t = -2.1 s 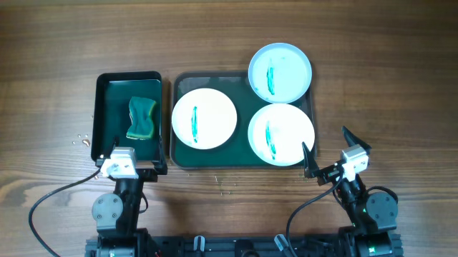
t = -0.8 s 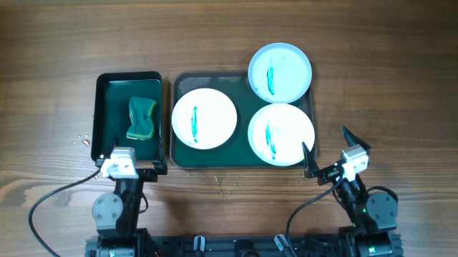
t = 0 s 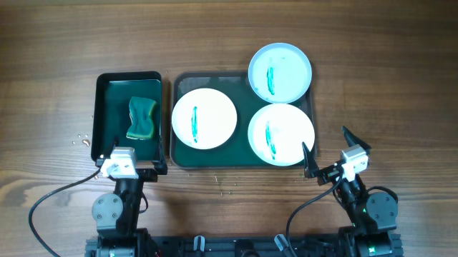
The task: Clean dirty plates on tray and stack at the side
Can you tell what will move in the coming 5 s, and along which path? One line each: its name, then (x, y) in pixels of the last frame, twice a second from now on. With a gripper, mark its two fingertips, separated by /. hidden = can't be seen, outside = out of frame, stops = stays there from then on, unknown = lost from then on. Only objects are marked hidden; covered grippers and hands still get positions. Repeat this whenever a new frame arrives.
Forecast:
robot's left gripper: (119, 136)/(158, 137) (119, 135)/(158, 137) (129, 136)/(165, 140) (133, 131)/(169, 135) (131, 116)/(166, 111) (135, 112)/(169, 105) (116, 124)/(151, 108) (113, 127)/(148, 111) (111, 125)/(146, 110) (115, 119)/(146, 108) (129, 124)/(149, 118)
robot's right gripper: (304, 143)/(341, 128) (304, 143)/(341, 128) (300, 146)/(334, 129) (297, 133)/(330, 117) (293, 114)/(326, 107) (279, 95)/(301, 95) (238, 104)/(253, 102) (234, 112)/(239, 111) (233, 111)/(233, 111) stops

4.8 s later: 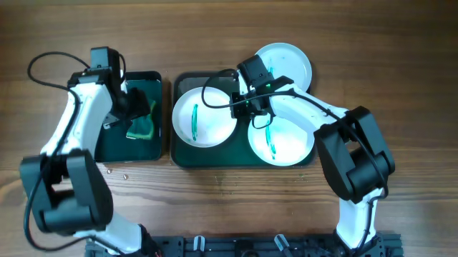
green sponge: (142, 118) (142, 118) (142, 120) (164, 118) (186, 115) (203, 117) (209, 120) (205, 119) (201, 118) (202, 117) (220, 115)
robot's left gripper: (121, 120)/(146, 112) (134, 120)/(148, 116) (144, 119)/(145, 119) (142, 104)/(142, 104) (189, 96)/(189, 96) (196, 115)/(196, 115) (214, 118)/(214, 118) (190, 119)/(190, 119) (221, 104)/(222, 104) (193, 115)/(193, 115) (226, 112)/(227, 112)

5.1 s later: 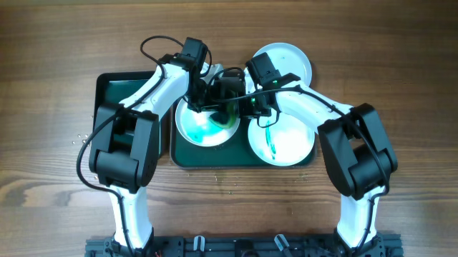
white plate: (208, 116) (208, 117) (208, 119) (208, 119) (208, 119) (208, 117) (208, 118) (208, 117) (210, 116) (213, 115) (217, 109)
green sponge: (225, 115) (205, 114) (193, 122) (198, 125) (203, 127) (224, 110) (208, 112) (223, 115) (205, 103) (182, 88) (170, 81)
robot's left gripper: (224, 108)/(224, 108) (190, 111)/(190, 111) (218, 119)/(218, 119) (209, 102)/(209, 102) (200, 123)/(200, 123) (230, 103)/(230, 103) (194, 110)/(194, 110) (224, 114)/(224, 114) (197, 107)/(197, 107) (169, 73)/(169, 73) (170, 68)/(171, 68)
robot's right gripper: (237, 113)/(237, 113) (236, 114)/(237, 114) (237, 114)/(237, 114) (237, 114)/(237, 114) (237, 113)/(237, 113) (237, 113)/(237, 113) (237, 113)/(237, 113) (237, 114)/(237, 114) (237, 114)/(237, 114) (241, 120)/(241, 120) (252, 101)/(252, 101)

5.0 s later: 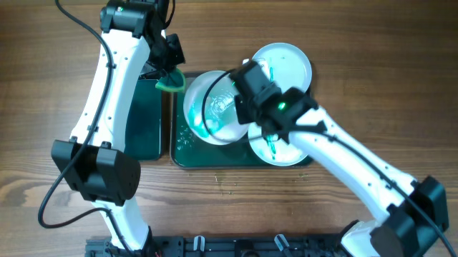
white plate: (217, 108) (231, 99) (239, 82) (230, 93) (221, 110) (216, 116) (216, 116) (216, 116) (215, 112) (212, 103) (212, 103)
green sponge: (170, 81) (171, 81) (171, 81) (171, 81) (171, 81) (171, 81) (172, 81) (173, 82) (180, 90) (197, 108) (203, 102)
robot's left gripper: (170, 68)/(171, 68) (170, 68)/(171, 68) (170, 68)/(171, 68) (171, 68)/(171, 68) (171, 68)/(171, 68) (171, 68)/(171, 68) (172, 68)/(172, 68) (172, 67)/(172, 67) (175, 76)/(175, 76) (199, 102)/(199, 102) (203, 97)/(203, 97)
robot's right gripper: (253, 101)/(253, 101) (256, 97)/(256, 97) (263, 86)/(264, 86) (263, 85)/(264, 85) (247, 115)/(248, 115) (234, 108)/(251, 105) (236, 98)/(249, 93) (241, 102)/(248, 100) (243, 103)/(243, 103) stops

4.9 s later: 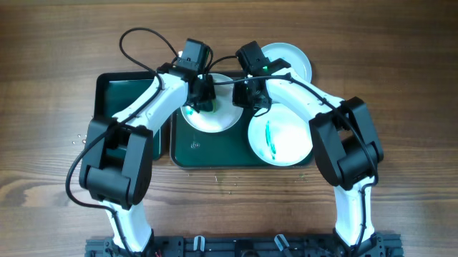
green sponge: (204, 102) (197, 99) (196, 97) (197, 96) (198, 98) (199, 100) (208, 102) (208, 98) (208, 101) (204, 106) (192, 108)
robot's left gripper: (203, 96)/(203, 96) (198, 96)/(198, 96) (199, 96)/(200, 96) (196, 96)/(196, 96) (209, 98)/(209, 98) (195, 94)/(195, 94) (206, 106)/(206, 106) (208, 91)/(208, 91) (199, 102)/(199, 102) (216, 109)/(216, 109) (188, 103)/(188, 103)

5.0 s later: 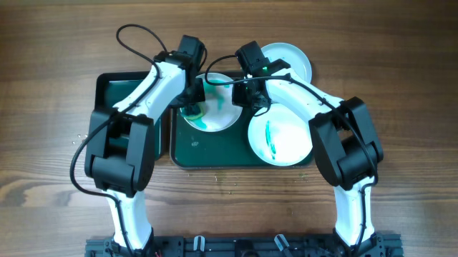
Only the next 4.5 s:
white plate: (211, 102) (211, 102) (227, 106) (229, 104) (235, 100) (241, 105) (268, 109) (329, 111) (349, 112) (347, 113)
green sponge: (192, 108) (195, 85) (172, 75) (172, 76) (172, 80) (174, 88) (181, 94) (195, 97) (200, 99) (200, 98)
robot's left gripper: (188, 103)/(188, 103) (194, 80)/(194, 80) (171, 70)/(171, 70) (170, 70)/(170, 70) (170, 72)/(170, 71) (171, 76)/(171, 76) (182, 90)/(182, 90) (199, 94)/(199, 94) stops
robot's right gripper: (241, 102)/(241, 102) (241, 104)/(242, 104) (259, 99)/(259, 99) (255, 100)/(256, 100) (250, 92)/(250, 92) (256, 103)/(256, 103) (312, 82)/(312, 82) (382, 118)/(382, 118) (362, 133)/(370, 141) (322, 126)/(333, 130)

